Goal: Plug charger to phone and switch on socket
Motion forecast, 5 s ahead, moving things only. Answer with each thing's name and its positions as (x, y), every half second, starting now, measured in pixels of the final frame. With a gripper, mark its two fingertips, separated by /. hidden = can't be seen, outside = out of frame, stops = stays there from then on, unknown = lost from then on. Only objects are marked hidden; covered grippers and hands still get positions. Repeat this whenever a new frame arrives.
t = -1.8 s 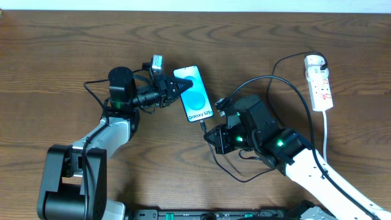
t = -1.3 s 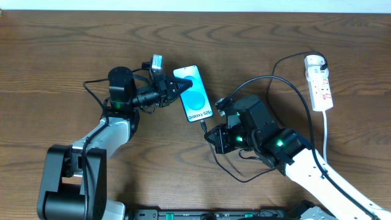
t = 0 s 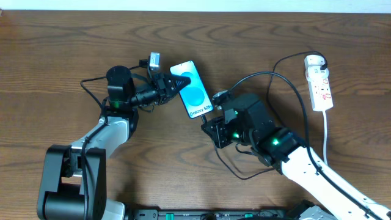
blue-screen smartphone: (191, 89) (193, 92) (195, 94) (196, 95) (197, 93) (210, 88) (224, 91) (222, 101) (219, 105) stops
black charging cable: (276, 115) (278, 117) (279, 118) (279, 118) (280, 117) (281, 117) (285, 120) stops
robot's left gripper: (190, 80)/(190, 80) (196, 86)/(196, 86) (195, 84)/(195, 83) (191, 81)/(191, 81) (196, 84)/(196, 84) (210, 83)/(210, 83) (227, 85)/(227, 85) (225, 94)/(225, 94) (220, 98)/(221, 98) (218, 100)/(224, 99) (212, 96)/(220, 95)
robot's right gripper: (202, 126)/(206, 124) (215, 125)/(231, 116) (204, 135)/(211, 132) (203, 128)/(203, 128) (213, 128)/(237, 119) (275, 115)/(313, 114) (271, 114)/(308, 114) (263, 114)/(300, 113) (254, 111)/(290, 110) stops

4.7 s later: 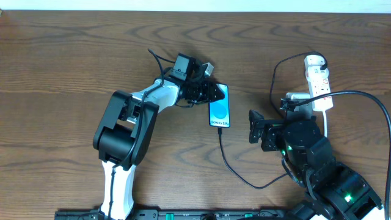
robot's left gripper: (216, 98)/(224, 97) (210, 96)/(219, 94) (196, 88)/(213, 86) (115, 80)/(139, 72) (83, 135)/(119, 130) (111, 144)/(139, 141) (120, 149)/(145, 144) (116, 145)/(143, 142) (119, 145)/(148, 150) stops
robot's right gripper: (253, 111)/(289, 110) (252, 111)/(288, 110) (248, 125)/(283, 122) (237, 110)/(272, 108) (216, 111)/(241, 110) (264, 118)/(264, 118) (307, 116)/(307, 116) (310, 111)/(313, 113) (311, 106)/(312, 107) (320, 113)/(320, 113) (340, 103)/(340, 103)

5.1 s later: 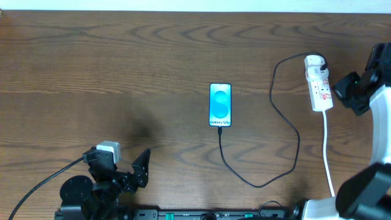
robot's right gripper: (341, 98)/(341, 98) (334, 89)/(334, 89) (329, 84)/(329, 84) (328, 83)/(328, 83) (323, 81)/(323, 81) (350, 65)/(350, 65) (333, 84)/(333, 84) (330, 80)/(330, 80) (322, 81)/(322, 81) (325, 74)/(325, 74) (342, 63)/(342, 63)

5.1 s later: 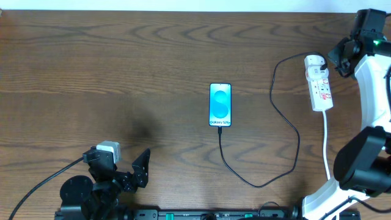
robot's left gripper: (120, 145)/(149, 150) (120, 145)/(149, 150) (118, 151)/(148, 157) (119, 164)/(147, 167) (110, 143)/(141, 148) (90, 123)/(125, 124) (97, 121)/(127, 119) (99, 123)/(128, 121) (100, 127)/(129, 124) stops
robot's right gripper: (344, 61)/(344, 61) outside (390, 22)/(390, 22) (384, 25)/(384, 25) (379, 26)/(379, 26) (357, 30)/(357, 30) (353, 31)/(353, 31) (367, 35)/(367, 35) stops

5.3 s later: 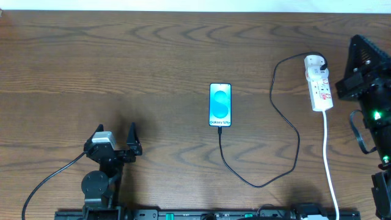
robot's right gripper: (366, 36)/(366, 36) (343, 23)/(370, 32) (322, 58)/(356, 74) (319, 72)/(354, 89) (313, 105)/(343, 120) (318, 118)/(339, 128) (297, 117)/(329, 115) (292, 118)/(323, 119) (288, 123)/(317, 127) stops

